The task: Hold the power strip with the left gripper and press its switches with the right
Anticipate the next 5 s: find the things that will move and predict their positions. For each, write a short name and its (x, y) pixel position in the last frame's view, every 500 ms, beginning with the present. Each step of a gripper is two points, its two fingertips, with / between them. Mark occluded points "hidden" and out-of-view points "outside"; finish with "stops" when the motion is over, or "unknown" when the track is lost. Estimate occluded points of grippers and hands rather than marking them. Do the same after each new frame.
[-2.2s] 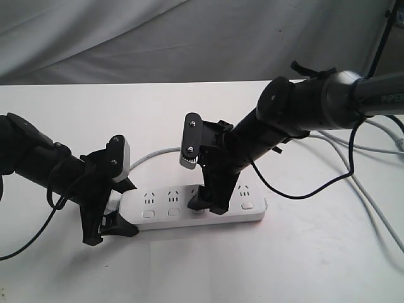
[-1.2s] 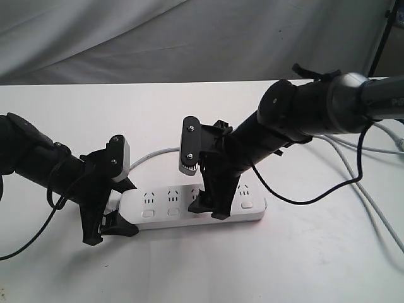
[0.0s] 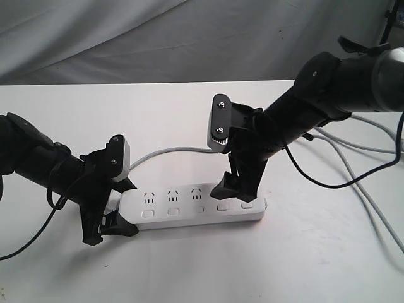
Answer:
robot's right gripper: (211, 197)/(216, 155) (213, 201)/(217, 159) (214, 204)/(218, 163) (214, 205)/(218, 164) (215, 208)/(218, 166) (217, 206)/(220, 163) (219, 209)/(219, 166) (211, 208)/(213, 165) (205, 199)/(209, 154) (220, 198)/(224, 155) (238, 197)/(241, 156)

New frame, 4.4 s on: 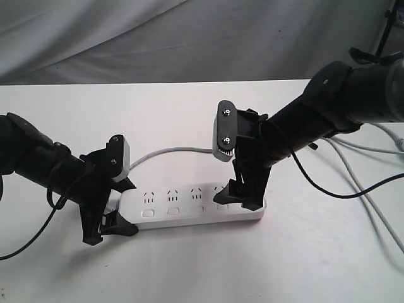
robot's right gripper: (214, 202)/(216, 158) (239, 198)/(242, 157) (239, 204)/(243, 164) (238, 200)/(242, 161) (236, 200)/(241, 161) (236, 204)/(241, 165) (236, 207)/(241, 168) (241, 203)/(245, 164) (245, 206)/(249, 166) (238, 194)/(244, 153) (235, 180)/(243, 139)

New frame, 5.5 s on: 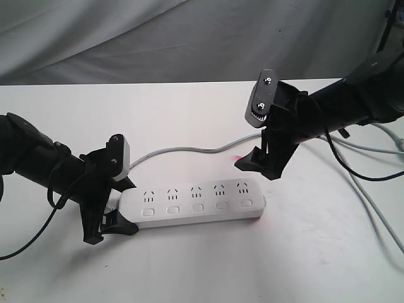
robot's right gripper: (235, 168)/(247, 129) (234, 150)/(240, 137) (218, 142)/(226, 134) (201, 140)/(208, 133) (208, 128)/(217, 122) (238, 48)/(250, 38) outside outside outside stops

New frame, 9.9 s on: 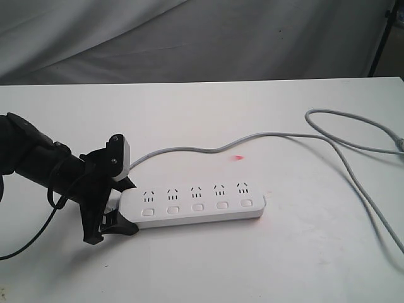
robot's left gripper: (140, 198)/(139, 234) (140, 192)/(139, 238) (135, 161)/(138, 202) (120, 122)/(120, 125) (90, 77)/(90, 77) (85, 71)/(85, 71) (49, 35)/(49, 35) outside stops

